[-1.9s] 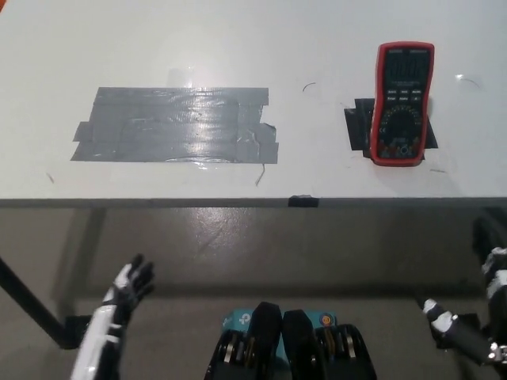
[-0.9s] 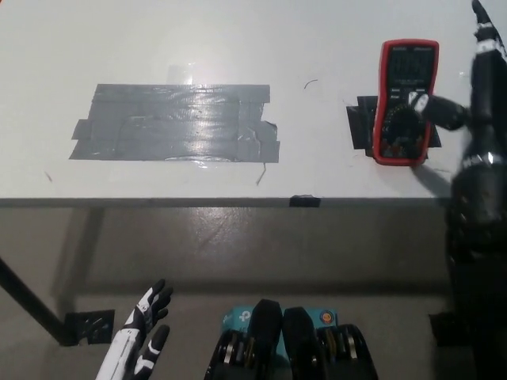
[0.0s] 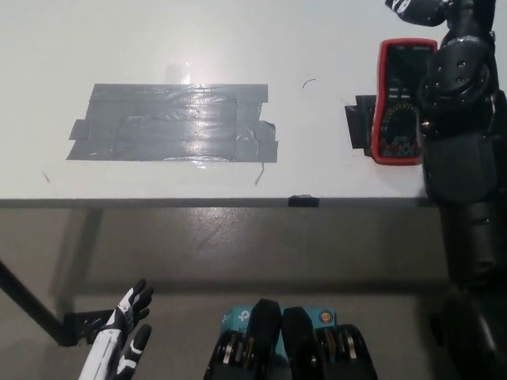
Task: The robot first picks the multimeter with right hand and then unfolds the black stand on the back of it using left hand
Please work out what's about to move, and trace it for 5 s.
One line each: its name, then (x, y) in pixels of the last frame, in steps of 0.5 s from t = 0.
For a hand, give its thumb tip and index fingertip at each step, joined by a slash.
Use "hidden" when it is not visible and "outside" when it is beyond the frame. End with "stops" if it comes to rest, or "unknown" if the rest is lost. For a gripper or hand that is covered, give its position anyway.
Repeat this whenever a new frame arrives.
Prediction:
left robot hand: (147, 327)/(143, 281) (153, 329)/(141, 283) (156, 339)/(143, 294) (156, 345)/(143, 300) (156, 352)/(141, 307) (156, 360)/(140, 314) (151, 361)/(140, 317) (148, 363)/(140, 319) (149, 365)/(141, 321) stops
right robot hand: (387, 1)/(455, 0) (353, 53)/(414, 0) (366, 63)/(409, 3) (367, 38)/(410, 1) (364, 40)/(418, 0) (357, 23)/(423, 0) (369, 20)/(444, 0) (375, 41)/(454, 0) (363, 60)/(437, 9) (369, 73)/(440, 27) (369, 77)/(438, 31)

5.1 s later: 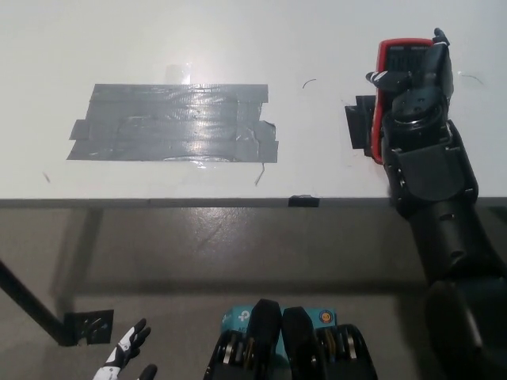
red multimeter: (402, 104) (401, 101) (401, 99) (405, 96) (407, 88) (410, 54) (411, 46) (402, 103) (382, 149) (355, 148) (369, 157)
left robot hand: (153, 367)/(144, 321) (153, 367)/(144, 321) (152, 365)/(144, 318) (152, 361)/(143, 313) (148, 356)/(141, 308) (147, 350)/(140, 302) (153, 355)/(140, 306) (163, 343)/(143, 287) (178, 310)/(154, 228) (191, 282)/(171, 152) (190, 319)/(145, 105)
right robot hand: (368, 77)/(437, 31) (365, 79)/(433, 32) (366, 81)/(431, 33) (372, 70)/(438, 44) (376, 60)/(439, 43) (389, 17)/(452, 21) (420, 8)/(449, 6) (425, 65)/(424, 64) (411, 107)/(384, 103) (392, 98)/(345, 88) (426, 105)/(348, 65)

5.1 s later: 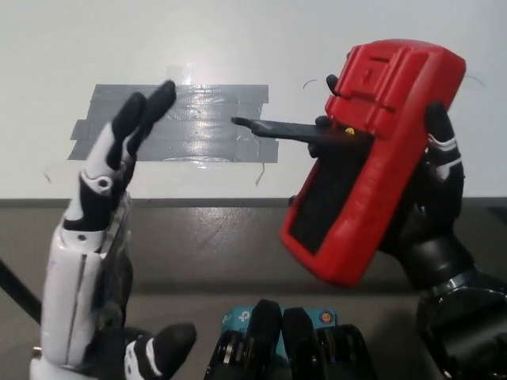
red multimeter: (374, 159) (372, 169) (369, 173) (375, 168) (385, 168) (394, 166) (402, 155) (413, 146) (434, 107) (440, 53) (417, 64)
left robot hand: (189, 330)/(138, 97) (207, 376)/(190, 66) (232, 378)/(235, 72) (214, 378)/(242, 74) (247, 372)/(254, 69) (260, 354)/(274, 100) (257, 378)/(245, 138) (250, 378)/(309, 201) (233, 378)/(301, 231) (208, 378)/(263, 244) (197, 378)/(251, 259)
right robot hand: (435, 107)/(351, 59) (435, 115)/(345, 64) (434, 119)/(339, 65) (443, 113)/(348, 59) (459, 114)/(356, 55) (474, 111)/(366, 51) (486, 100)/(379, 40) (494, 93)/(391, 29) (505, 49)/(438, 5) (504, 8)/(451, 0) (426, 17)/(434, 15)

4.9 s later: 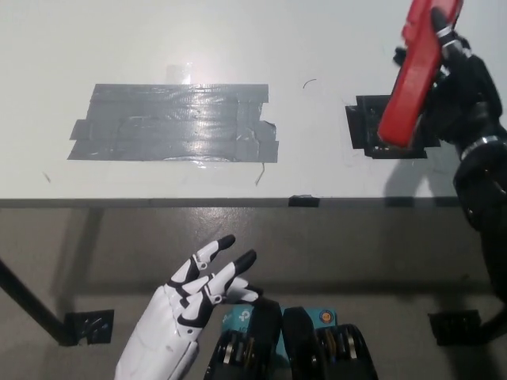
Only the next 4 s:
red multimeter: (420, 60) (404, 81) (404, 78) (394, 100) stops
left robot hand: (198, 378)/(253, 254) (194, 378)/(243, 279) (182, 378)/(229, 276) (178, 378)/(223, 269) (158, 378)/(206, 237) (196, 329)/(201, 201) (182, 270)/(170, 174) (143, 252)/(132, 188) (136, 268)/(128, 211)
right robot hand: (436, 11)/(436, 8) (383, 43)/(429, 44) (368, 56)/(421, 17) (378, 121)/(411, 77) (368, 89)/(383, 14) (324, 144)/(331, 58) (318, 226)/(338, 134) (360, 272)/(399, 190) (364, 283)/(403, 204)

